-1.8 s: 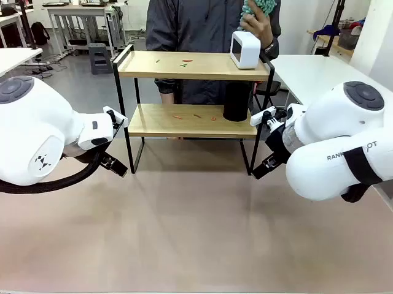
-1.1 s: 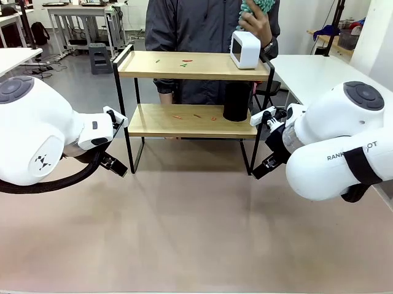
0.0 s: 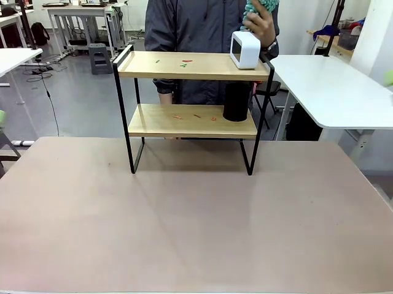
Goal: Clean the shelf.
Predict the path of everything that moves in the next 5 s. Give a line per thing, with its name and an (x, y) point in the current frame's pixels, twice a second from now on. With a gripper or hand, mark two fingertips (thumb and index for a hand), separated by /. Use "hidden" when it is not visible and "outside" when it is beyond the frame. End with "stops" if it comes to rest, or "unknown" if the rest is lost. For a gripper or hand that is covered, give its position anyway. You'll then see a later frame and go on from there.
turquoise microfiber duster: (260, 7) (285, 29) (309, 51) (317, 64) (316, 61) (316, 61) (316, 61) (316, 60) (317, 60) (351, 59) (379, 93)
hand on the left: (176, 132)/(174, 141) (176, 132)/(174, 141) (176, 132)/(175, 140) (176, 132)/(175, 140) (177, 132)/(176, 140) (177, 132)/(176, 140) (179, 131)/(177, 140) (180, 131)/(179, 140) (185, 131)/(183, 140) (181, 130)/(180, 140) (174, 130)/(173, 140)
hand on the right: (263, 6)/(252, 0) (270, 29)/(267, 28) (277, 52)/(282, 57) (277, 63)/(286, 71) (275, 63)/(285, 70) (274, 63)/(284, 70) (274, 64)/(285, 70) (274, 65)/(285, 70) (272, 96)/(274, 102) (260, 123)/(259, 132) (250, 121)/(250, 131)
robot's left gripper: (0, 120)/(1, 133) outside outside stops
robot's right gripper: outside outside outside outside (379, 74)/(372, 37) (334, 77)/(325, 45) (323, 66)/(322, 60) (324, 66)/(323, 62) (324, 67)/(323, 62) (363, 58)/(362, 53) outside

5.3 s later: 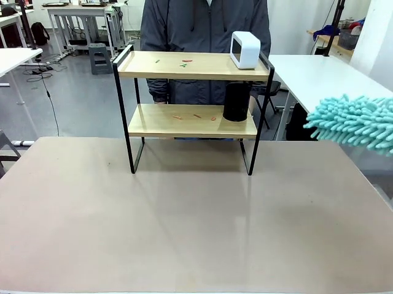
turquoise microfiber duster: (386, 128) (386, 126) (386, 124) (385, 117) (368, 68) (345, 17) (318, 21) (247, 32) (217, 43) (197, 54) (248, 66)
white digital clock: (245, 50) (245, 38) (245, 27) (243, 13) (236, 3) (234, 6) (238, 6) (244, 7) (242, 7) hidden (238, 7)
red paper scrap: (187, 61) (187, 61) (187, 61) (187, 61) (187, 61) (187, 61) (187, 61) (187, 61) (187, 61) hidden (129, 218)
green paper scrap: (184, 65) (184, 65) (184, 65) (184, 65) (184, 65) (184, 65) (184, 65) (184, 65) (184, 65) hidden (160, 180)
thin green paper scrap: (158, 61) (158, 61) (158, 61) (158, 61) (158, 61) (158, 61) (158, 61) (158, 61) (158, 61) hidden (139, 192)
hand on the left: (171, 130)/(170, 140) (172, 130)/(170, 139) (172, 130)/(170, 139) (172, 130)/(170, 139) (172, 129)/(170, 139) (172, 130)/(170, 139) (175, 129)/(173, 139) (180, 129)/(178, 139) stops
hand on the right: (247, 115)/(245, 124) (248, 75)/(250, 81) (249, 35)/(255, 38) (246, 2)/(253, 2) (233, 0)/(234, 0) (233, 0)/(229, 0) (236, 0)/(232, 0) (240, 1)/(235, 1) outside outside (234, 0)/(228, 0)
robot's right gripper: outside outside outside outside outside outside (333, 18)/(328, 17) (263, 43)/(259, 42) (230, 52)/(226, 51) (213, 63)/(209, 61) (302, 67)/(302, 63)

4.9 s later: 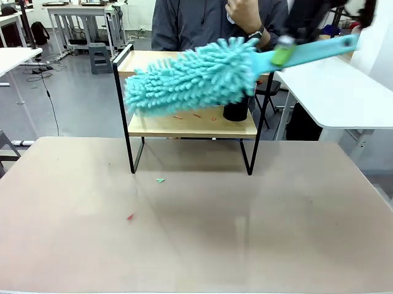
turquoise microfiber duster: (232, 73) (313, 38) (339, 56) (366, 73) (387, 88) (387, 88) (386, 88) (380, 94) (346, 127) (313, 159) (278, 123)
white digital clock: (238, 7) hidden hidden hidden (240, 49) stops
black cup: (236, 102) (236, 102) (236, 102) (236, 102) (236, 97) (232, 73) (228, 48) (224, 27) (223, 19) (222, 12) (227, 10)
thin green paper scrap: (136, 191) (150, 197) stops
hand on the right: (234, 0)/(228, 0) outside outside outside (225, 11)/(238, 9) (222, 14)/(236, 12) (218, 16)/(234, 14) (215, 17)/(232, 15) (213, 9)/(228, 10) (212, 1)/(223, 4) (217, 0)/(228, 1)
robot's right gripper: (276, 69)/(274, 66) outside outside outside outside outside outside outside (384, 191)/(382, 191) (360, 181)/(358, 181) (301, 139)/(298, 139)

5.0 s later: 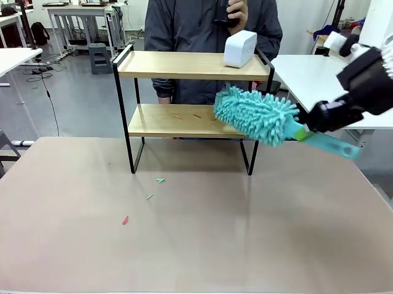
turquoise microfiber duster: (278, 123) (262, 115) (239, 118) (207, 133) (244, 151) (335, 149) (344, 143) (354, 136) (364, 129) (374, 122) (363, 125)
black cup: (227, 10) (246, 8) (253, 9) (254, 9) (250, 8) (245, 9) (242, 30) (239, 51) (235, 72) (232, 94) (231, 102)
orange paper scrap: (177, 117) (177, 117) (177, 117) (151, 132) (139, 190) stops
thin red paper scrap: (197, 116) (197, 116) hidden hidden (147, 193) (150, 195) stops
short orange paper scrap: (214, 119) (214, 119) hidden (157, 143) (153, 183) stops
hand on the left: (175, 129)/(173, 139) (186, 129)/(184, 139) (192, 128)/(189, 139) (194, 127)/(191, 138) (191, 127)/(189, 138) (188, 129)/(186, 139) stops
hand on the right: (217, 0)/(228, 1) (238, 0)/(249, 1) (244, 0)/(255, 2) (246, 0)/(257, 1) (242, 0)/(253, 0) (237, 0)/(247, 1) (232, 21)/(246, 23) (228, 43)/(246, 45) (223, 64)/(245, 67) (218, 86)/(244, 89) outside
robot's right gripper: (301, 139)/(298, 139) (280, 131)/(276, 130) (257, 135)/(254, 134) (225, 145)/(222, 144) (274, 167)/(273, 167) outside outside outside outside outside outside

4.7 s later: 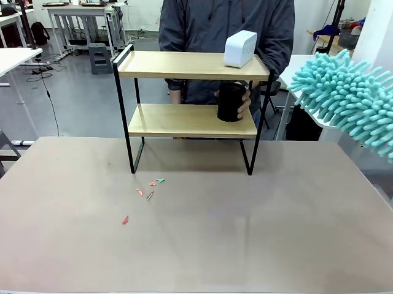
turquoise microfiber duster: (378, 119) (354, 128) (340, 153) (296, 159) (263, 148) (255, 139) (256, 139) (257, 141) (222, 138) (117, 90) (35, 62)
hand on the right: (216, 94)/(243, 98) outside (254, 126)/(256, 136) stops
robot's left gripper: outside outside/(20, 118) (55, 99)/(74, 119) (87, 107)/(107, 123) (164, 132)/(178, 142) (178, 157)/(190, 162) (184, 162)/(190, 163) (186, 164)/(189, 165) (165, 164)/(168, 164) (27, 134)/(38, 135) outside
robot's right gripper: outside outside outside (374, 174)/(379, 174) (323, 137)/(327, 136) (321, 134)/(325, 133) (323, 135)/(327, 134) (323, 136)/(328, 134) (336, 121)/(350, 112) outside (386, 153)/(390, 126)

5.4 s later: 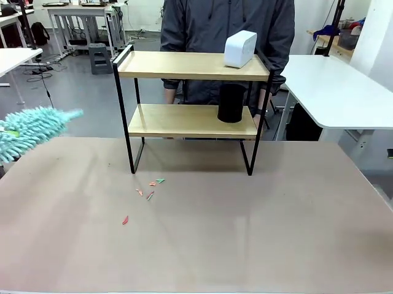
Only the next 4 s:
turquoise microfiber duster: (29, 132) (27, 117) (26, 111) (39, 104) (96, 61) (144, 28) (154, 33) (164, 37) (170, 40)
hand on the left: (175, 129)/(171, 139) (81, 92)/(79, 104) (49, 81)/(49, 89) (66, 87)/(62, 85) (111, 72)/(107, 73) (149, 60)/(145, 65) (158, 69)/(157, 75) (168, 77)/(169, 85) (174, 81)/(177, 91)
hand on the right: (254, 126)/(257, 137) (254, 124)/(257, 136) (254, 123)/(256, 136) (253, 122)/(255, 134) (250, 114)/(251, 125) (248, 109)/(247, 118) stops
robot's left gripper: (17, 137)/(17, 141) (4, 124)/(5, 129) (6, 126)/(7, 131) outside/(2, 139) (16, 120)/(22, 144) (73, 146)/(80, 173) (60, 139)/(67, 166) stops

